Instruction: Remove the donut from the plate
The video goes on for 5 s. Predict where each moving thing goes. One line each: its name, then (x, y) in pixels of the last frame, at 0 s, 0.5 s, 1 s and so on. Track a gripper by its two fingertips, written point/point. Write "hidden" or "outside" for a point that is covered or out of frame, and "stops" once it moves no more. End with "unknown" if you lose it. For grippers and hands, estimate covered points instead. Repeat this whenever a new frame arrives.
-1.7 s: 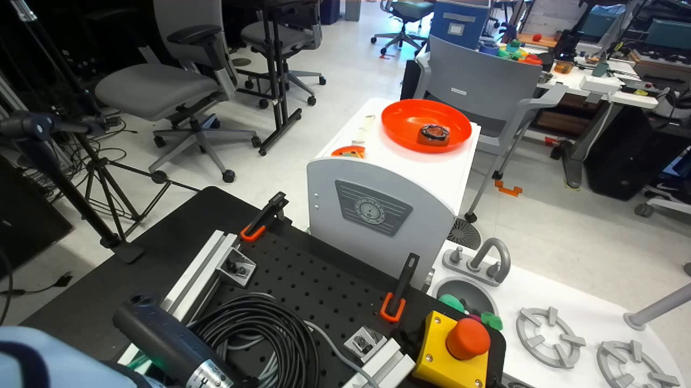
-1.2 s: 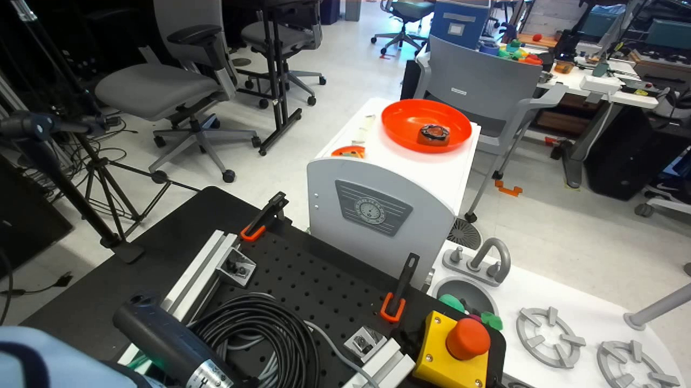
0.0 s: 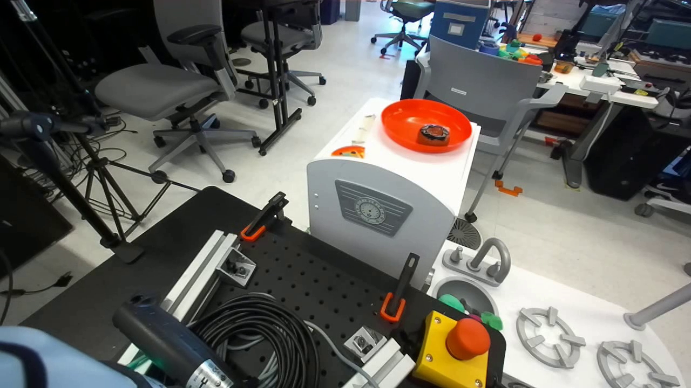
gripper: outside outside outside outside outside (512, 26)/(442, 18) (509, 39)/(444, 29) (510, 35)/(446, 26) (509, 36)/(445, 27) (496, 58)/(436, 48) (486, 78)/(430, 68)

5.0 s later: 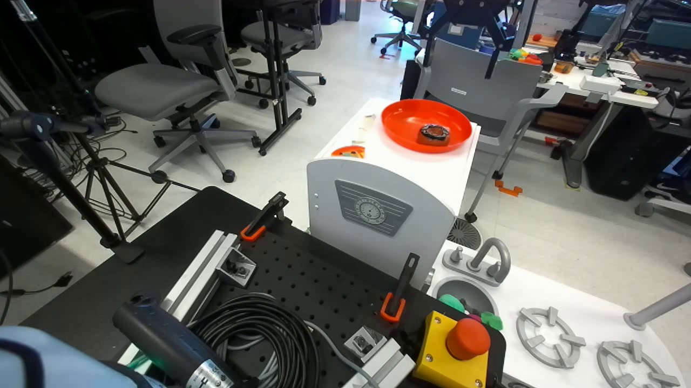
gripper: (486, 78)/(430, 68) (484, 79)/(429, 69) (485, 79)/(429, 69) (485, 79)/(429, 70) (484, 80)/(430, 70) (475, 91)/(426, 80) (465, 99)/(418, 89) (461, 105)/(415, 95) (468, 109)/(421, 98) (464, 118)/(419, 107) (466, 122)/(421, 112)

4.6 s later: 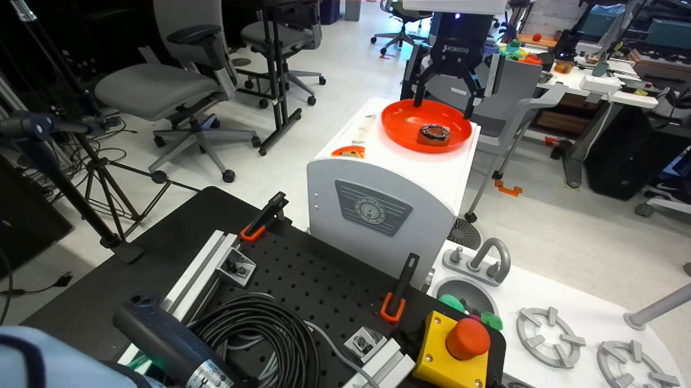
gripper: (465, 119)/(419, 109) (466, 122)/(421, 113) (464, 122)/(419, 112) (463, 124)/(423, 115) (469, 125)/(424, 116) (472, 131)/(427, 124) (467, 130)/(423, 122) (463, 127)/(420, 119) (454, 130)/(427, 125) (442, 129)/(438, 128) (454, 129)/(428, 124)

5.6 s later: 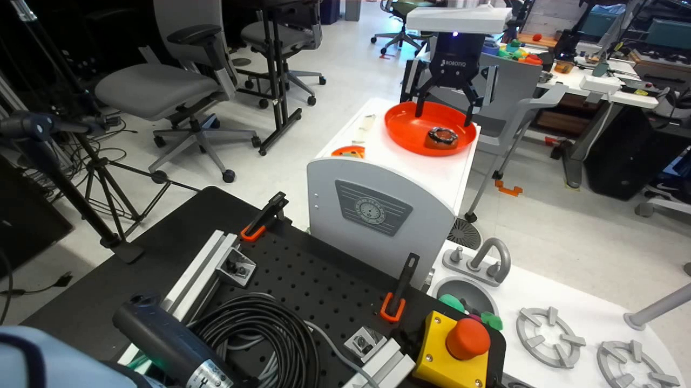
gripper: (464, 127)/(420, 119) (462, 132)/(418, 124) (463, 132)/(418, 124) (464, 132)/(419, 124) (458, 135)/(423, 129) (446, 131)/(438, 129) (449, 130)/(436, 128) (462, 129)/(424, 123) (464, 132)/(419, 125) (462, 138)/(418, 129) (457, 139)/(422, 133)

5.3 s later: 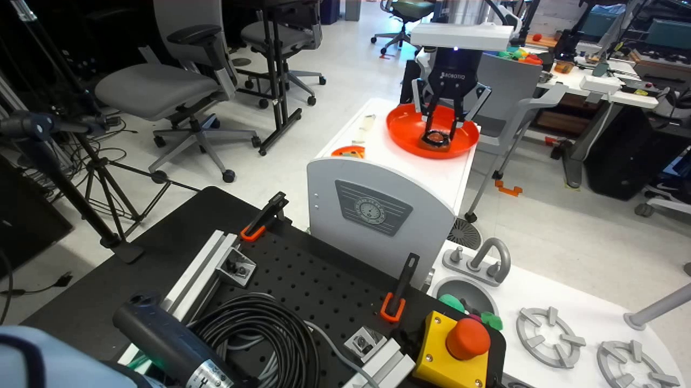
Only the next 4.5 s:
gripper: (450, 140)/(428, 136) (446, 139)/(432, 137) (461, 138)/(423, 131) (465, 136)/(420, 129) (461, 140)/(418, 132) (459, 138)/(416, 129) (456, 138)/(413, 128) (452, 141)/(409, 129) (448, 144)/(406, 131) (445, 147)/(404, 134)

